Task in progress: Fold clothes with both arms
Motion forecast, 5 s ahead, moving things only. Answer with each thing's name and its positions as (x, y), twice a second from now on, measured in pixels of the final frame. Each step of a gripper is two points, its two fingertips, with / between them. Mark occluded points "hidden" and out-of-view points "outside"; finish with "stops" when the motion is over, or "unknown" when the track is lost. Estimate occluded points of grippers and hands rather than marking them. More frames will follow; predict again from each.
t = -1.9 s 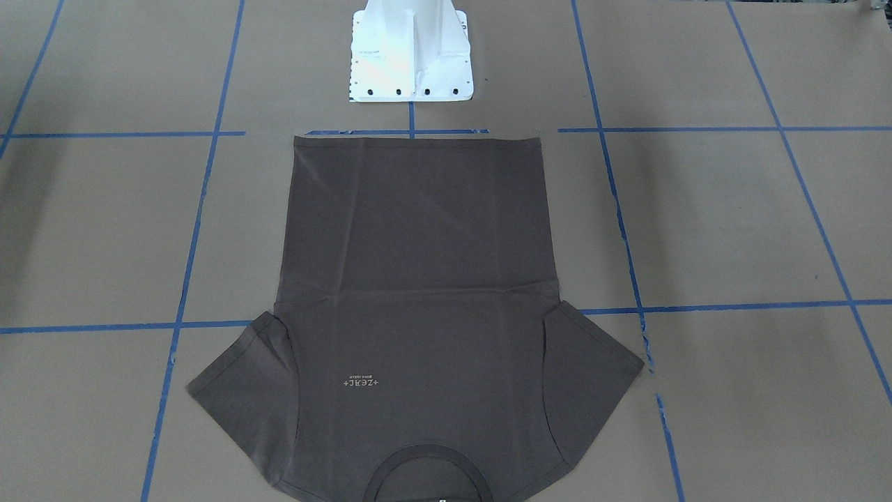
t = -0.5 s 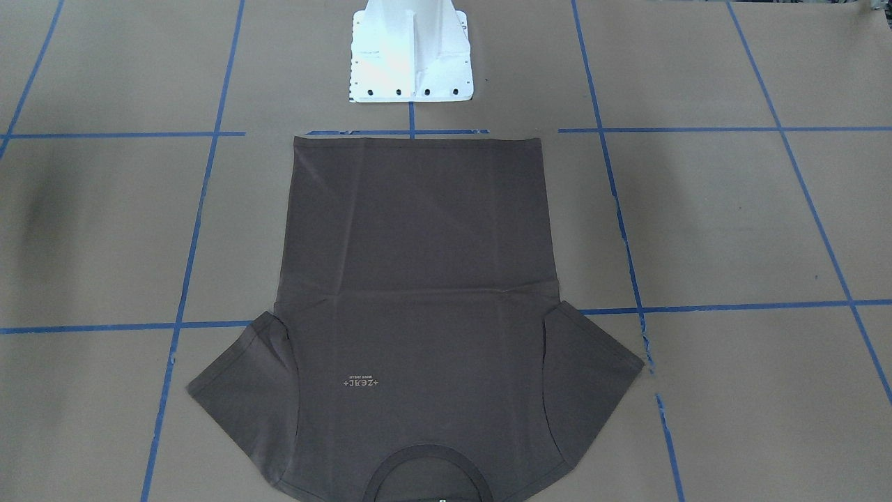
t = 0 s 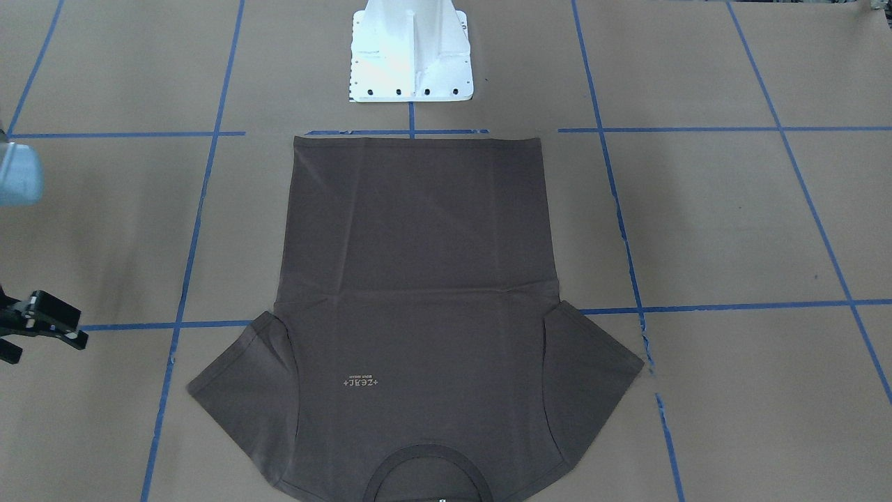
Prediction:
robot's left gripper: outside outside outside outside outside outside outside outside outside (886, 320)/(821, 304) (723, 342)/(668, 337)
robot's right gripper: (78, 340)/(18, 353) (182, 388)/(126, 393) (222, 392)/(168, 397) (223, 389)/(171, 393) (214, 391)/(185, 394) (206, 393)/(205, 393) (242, 397)/(241, 397) (342, 383)/(342, 383) (379, 366)/(369, 369) (368, 353)/(319, 362) (273, 319)/(215, 327)

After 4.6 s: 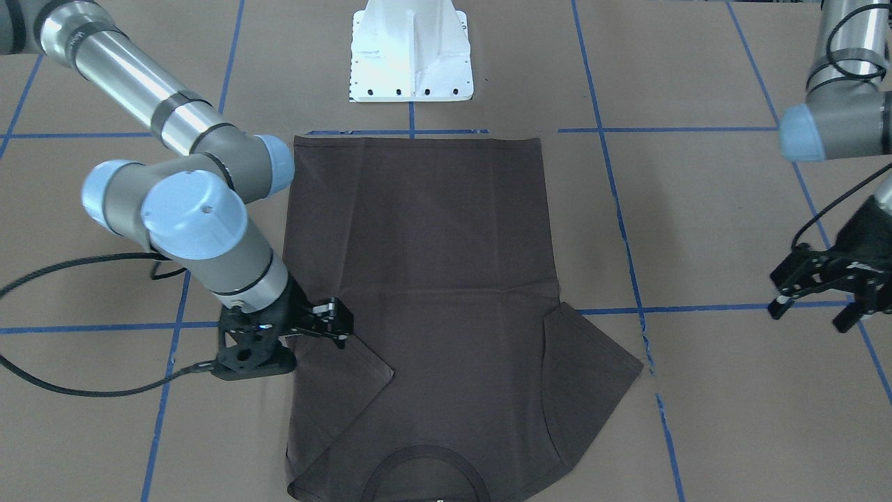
robot's left gripper: (837, 329)/(775, 315) (706, 350)/(651, 348) (683, 370)/(630, 370) (675, 368)/(621, 367) (669, 362)/(616, 360) (667, 360)/(615, 359) (666, 361)/(616, 363) (659, 362)/(610, 365) (652, 368)/(608, 371) (634, 373)/(622, 374) (606, 370)/(605, 370)
robot's right gripper: (342, 343)/(285, 351) (262, 316)/(205, 325) (260, 313)/(203, 323) (253, 315)/(196, 324) (203, 320)/(144, 331) (181, 314)/(121, 325) (184, 313)/(124, 324) stops

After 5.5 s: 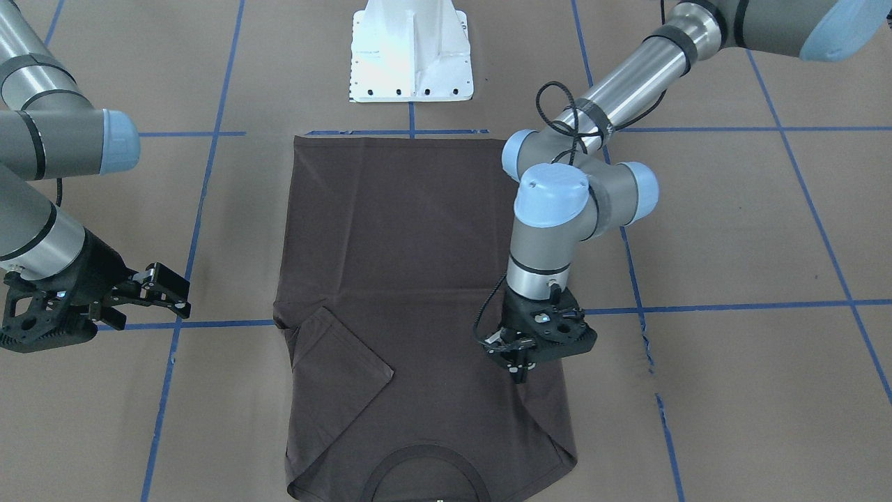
robot's left gripper: (524, 378)/(523, 378) (473, 379)/(472, 379) (474, 367)/(451, 369) (535, 289)/(484, 285) (580, 231)/(527, 222) (587, 225)/(535, 217) (588, 226)/(536, 218) (588, 227)/(535, 219) (588, 227)/(536, 219) (587, 227)/(535, 219) (592, 224)/(542, 220)
robot's right gripper: (187, 312)/(128, 323) (186, 313)/(127, 324) (189, 309)/(130, 319) (216, 249)/(164, 253) (288, 174)/(243, 173) (324, 144)/(283, 142) (321, 145)/(279, 142) (318, 143)/(282, 140) (313, 142)/(291, 140) (303, 140)/(302, 140) (305, 135)/(304, 135)

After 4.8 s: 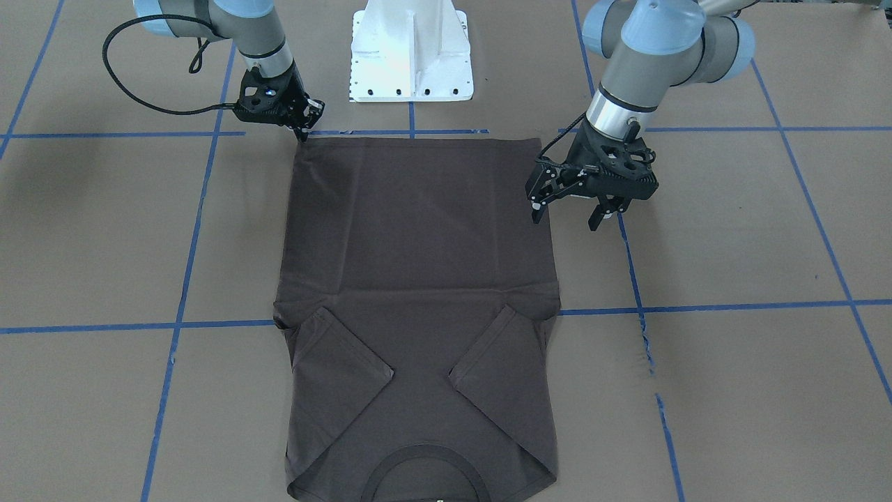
dark brown T-shirt: (418, 319) (418, 319) (418, 319) (418, 319) (419, 319) (419, 318) (420, 317) (419, 291) (419, 265) (419, 247) (420, 251)
robot's left gripper: (588, 228)/(536, 221) (588, 196)/(542, 195) (565, 146)/(525, 151) (557, 143)/(519, 150) (558, 146)/(520, 154) (553, 144)/(517, 151) (542, 148)/(528, 151) (533, 146)/(532, 146) (524, 98)/(523, 98) (507, 59)/(506, 59) (509, 75)/(508, 75)
robot's right gripper: (304, 138)/(303, 138) (308, 131)/(307, 131) (308, 131)/(307, 131) (308, 131)/(307, 131) (308, 131)/(307, 131) (308, 131)/(307, 131) (307, 132)/(306, 132) (304, 132)/(303, 132) (291, 104)/(290, 104) (282, 56)/(281, 56) (287, 88)/(286, 88)

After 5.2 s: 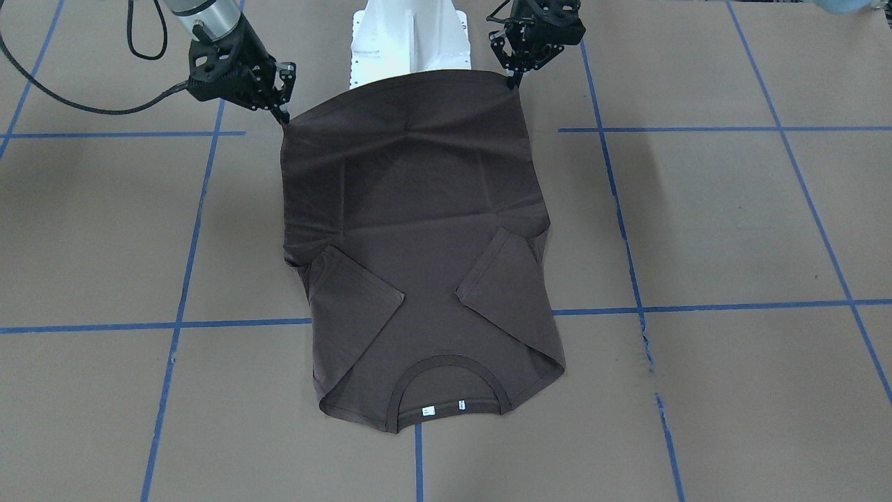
dark brown T-shirt: (421, 252) (424, 275) (428, 297) (430, 310) (430, 316) stops
robot's left gripper: (512, 88)/(511, 88) (528, 151)/(527, 151) (552, 233)/(550, 233) (591, 301)/(590, 301) (600, 323)/(598, 323) (591, 335)/(589, 335) (588, 342)/(586, 342) (593, 338)/(554, 339) (590, 320)/(533, 318) (588, 313)/(531, 310) (591, 311)/(534, 308)
robot's right gripper: (286, 119)/(285, 119) (261, 219)/(260, 220) (281, 289)/(280, 289) (286, 325)/(285, 325) (276, 371)/(275, 371) (287, 387)/(286, 387) (295, 386)/(288, 386) (315, 352)/(266, 357) (308, 275)/(260, 280) (309, 247)/(269, 251) (301, 249)/(289, 251)

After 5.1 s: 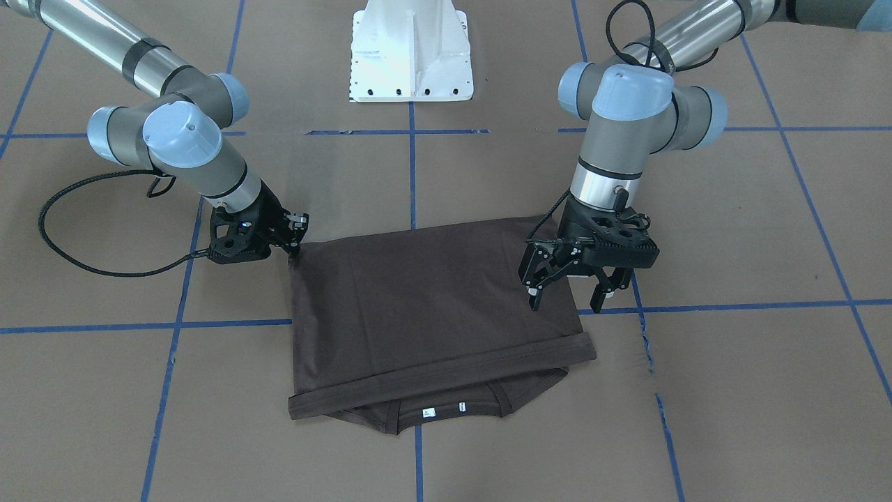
dark brown T-shirt: (432, 319) (419, 305) (383, 265) (345, 222) (334, 211) (334, 211) (334, 211) (335, 211) (351, 220) (387, 245) (404, 277)
robot's left gripper: (591, 311)/(534, 308) (584, 305)/(529, 301) (565, 285)/(512, 278) (532, 231)/(484, 224) (499, 175)/(458, 179) (494, 167)/(455, 176) (482, 171)/(448, 181) (463, 174)/(458, 176) (476, 196)/(476, 196) (526, 278)/(525, 278) (521, 369)/(520, 370)
robot's right gripper: (299, 249)/(291, 251) (289, 227)/(288, 227) (255, 126)/(255, 126) (264, 94)/(249, 99) (276, 111)/(232, 126) (269, 132)/(223, 146) (267, 134)/(222, 149) (266, 136)/(220, 150) (265, 137)/(219, 151) (264, 142)/(218, 156) (277, 150)/(230, 164)

